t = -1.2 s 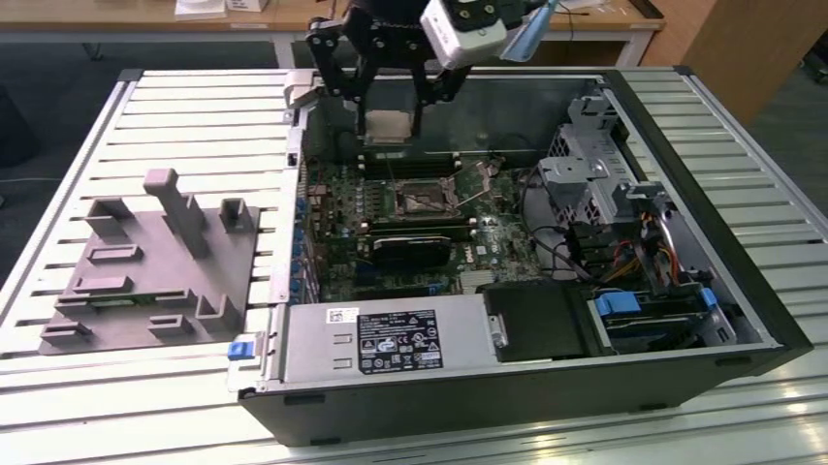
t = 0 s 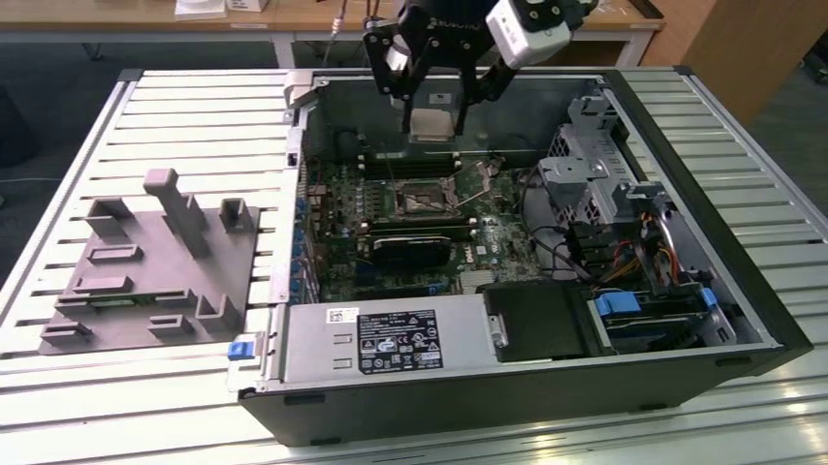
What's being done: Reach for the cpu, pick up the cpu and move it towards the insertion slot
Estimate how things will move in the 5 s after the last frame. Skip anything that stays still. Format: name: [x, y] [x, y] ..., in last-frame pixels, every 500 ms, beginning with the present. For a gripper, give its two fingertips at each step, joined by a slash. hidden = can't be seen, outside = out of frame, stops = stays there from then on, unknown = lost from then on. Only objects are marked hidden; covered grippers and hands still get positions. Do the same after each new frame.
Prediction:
square silver cpu: [431, 125] [435, 126] [439, 128] [441, 128] [441, 124] [441, 119] [444, 115] [448, 109] [451, 103] [451, 97] [450, 91]
gripper: [452, 130]/[408, 128] [455, 131]/[411, 130] [460, 133]/[416, 133] [462, 132]/[419, 132] [461, 128]/[419, 128] [460, 123]/[419, 123] [463, 119]/[422, 119] [467, 114]/[427, 114] [470, 108]/[431, 108] [470, 101]/[432, 101] [468, 95]/[430, 95]

